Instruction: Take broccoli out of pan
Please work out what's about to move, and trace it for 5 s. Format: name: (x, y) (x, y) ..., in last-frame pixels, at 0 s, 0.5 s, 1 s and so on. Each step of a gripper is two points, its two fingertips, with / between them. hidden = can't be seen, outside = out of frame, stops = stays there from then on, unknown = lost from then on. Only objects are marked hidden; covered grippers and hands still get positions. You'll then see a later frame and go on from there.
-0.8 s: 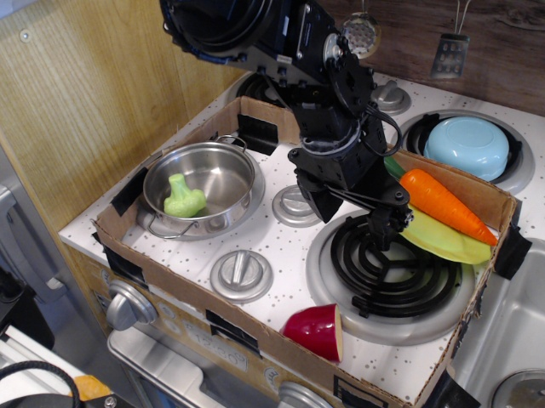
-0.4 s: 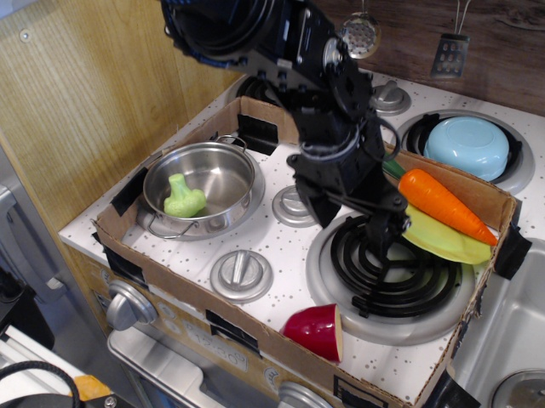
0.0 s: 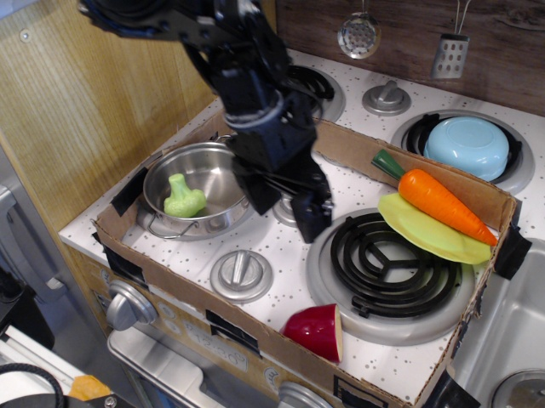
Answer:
green toy broccoli: (184, 198) (184, 198) (184, 198) (184, 198) (184, 198) (176, 205) (175, 207) (193, 181) (211, 156) (307, 209) (349, 241)
black robot gripper: (261, 213)/(309, 241) (227, 192)/(266, 222) (193, 170)/(223, 202) (176, 165)/(202, 197) (174, 170)/(200, 201) (164, 191)/(188, 220) (167, 201)/(184, 224) (187, 178)/(205, 201) (208, 154)/(227, 178) (303, 208)/(326, 231) (344, 240)/(369, 262)

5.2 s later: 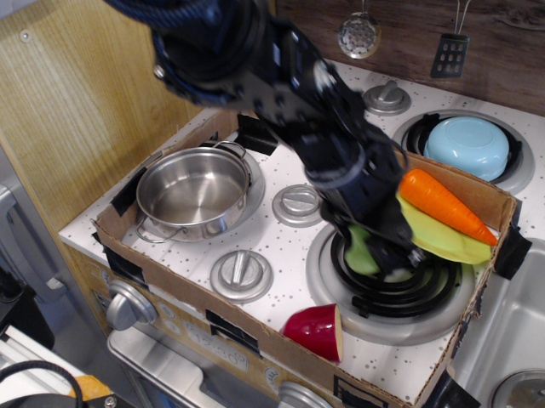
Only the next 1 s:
green toy broccoli: (365, 254) (378, 273) (372, 269)
black robot gripper: (360, 252)/(386, 274) (361, 273)/(398, 300) (338, 249)/(387, 289)

